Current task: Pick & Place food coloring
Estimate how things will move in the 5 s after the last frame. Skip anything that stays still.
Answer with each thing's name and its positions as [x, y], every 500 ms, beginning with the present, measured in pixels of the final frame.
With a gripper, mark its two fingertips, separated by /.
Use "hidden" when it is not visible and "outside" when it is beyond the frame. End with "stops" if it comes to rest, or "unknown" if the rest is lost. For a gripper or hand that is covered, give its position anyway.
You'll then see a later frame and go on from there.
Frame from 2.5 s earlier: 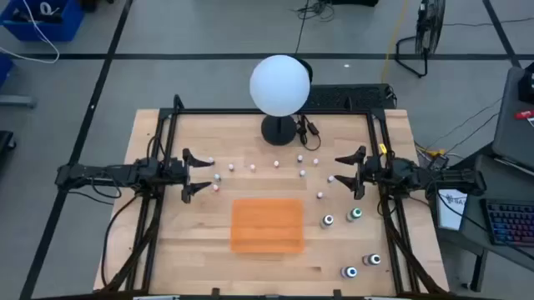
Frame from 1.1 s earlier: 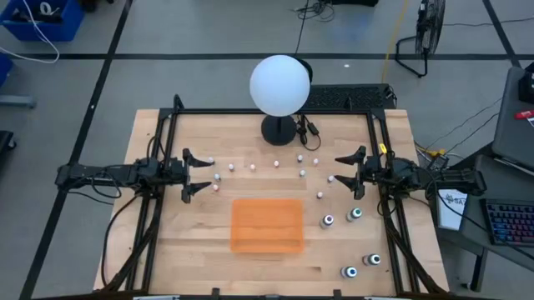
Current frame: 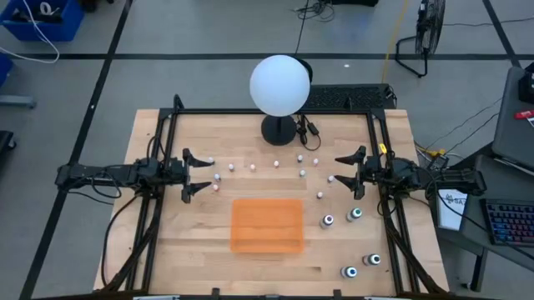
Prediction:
robot's right gripper: [335, 174]/[336, 159] [335, 174]/[336, 159] [338, 171]/[339, 156] [338, 171]/[337, 160] [336, 164]/[338, 154] [336, 162]/[340, 151] [325, 172]/[329, 159] [313, 192]/[321, 179] [320, 199]/[327, 186] [318, 200]/[324, 187] [314, 200]/[321, 188]

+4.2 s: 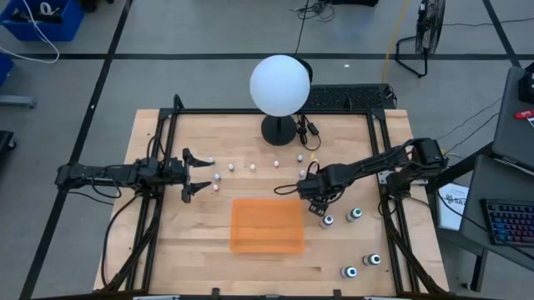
robot's right gripper: [319, 200]/[326, 187] [315, 200]/[322, 187] [315, 199]/[320, 189] [318, 195]/[319, 192] [302, 190]/[303, 187] [284, 219]/[284, 216] [287, 227]/[287, 224] [290, 218]/[290, 215] [289, 220]/[290, 211] [296, 200]/[297, 190] [321, 170]/[327, 159]

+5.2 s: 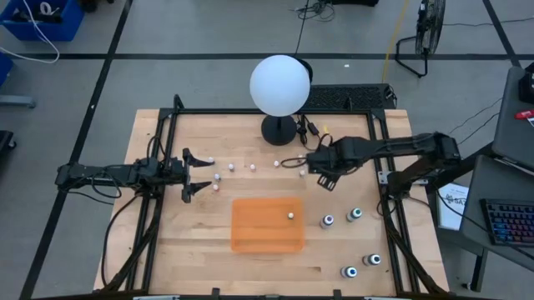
robot's right gripper: [332, 169]/[338, 159] [329, 179]/[335, 170] [327, 182]/[333, 174] [326, 183]/[331, 175] [325, 182]/[330, 176] [323, 180]/[324, 178] [304, 184]/[305, 182] [290, 226]/[290, 223] [292, 223]/[292, 220] [290, 228]/[289, 225] [290, 231]/[289, 223]

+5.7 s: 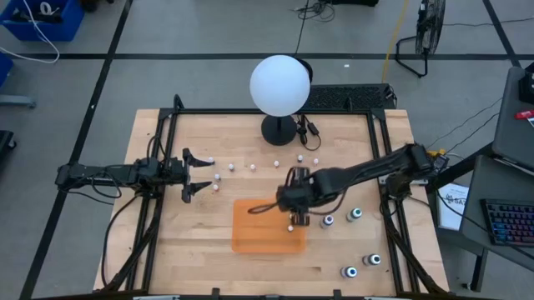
robot's right gripper: [290, 200]/[291, 190] [312, 155]/[317, 144] [314, 162]/[319, 153] [312, 164]/[318, 155] [312, 165]/[317, 157] [310, 167]/[315, 159] [311, 165]/[314, 160] [307, 164]/[308, 162] [291, 186]/[292, 183] [269, 210]/[269, 207] [281, 215]/[280, 212]

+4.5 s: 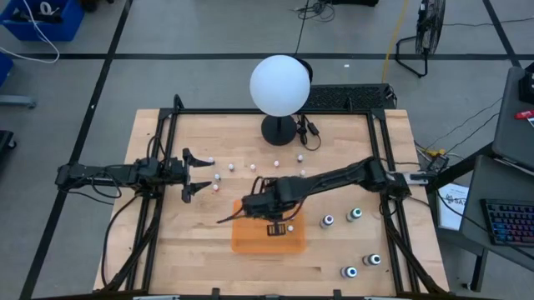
robot's right gripper: [269, 210]/[269, 207] [281, 215]/[280, 212] [281, 214]/[280, 211] [278, 217]/[278, 207] [285, 192]/[285, 181] [303, 166]/[307, 154] [298, 170]/[302, 159] [300, 176]/[303, 165] [300, 177]/[303, 167] [300, 172]/[300, 170] [295, 172]/[296, 169]

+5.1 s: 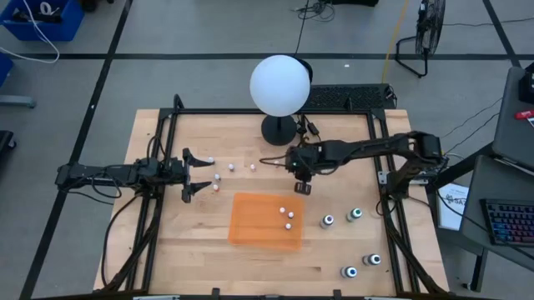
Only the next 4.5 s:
robot's right gripper: [294, 173]/[295, 170] [281, 204]/[281, 201] [291, 237]/[291, 233] [280, 217]/[279, 214] [278, 218]/[277, 215] [283, 217]/[282, 214] [282, 219]/[282, 216] [282, 222]/[281, 215] [281, 207]/[280, 199] [289, 165]/[291, 154]

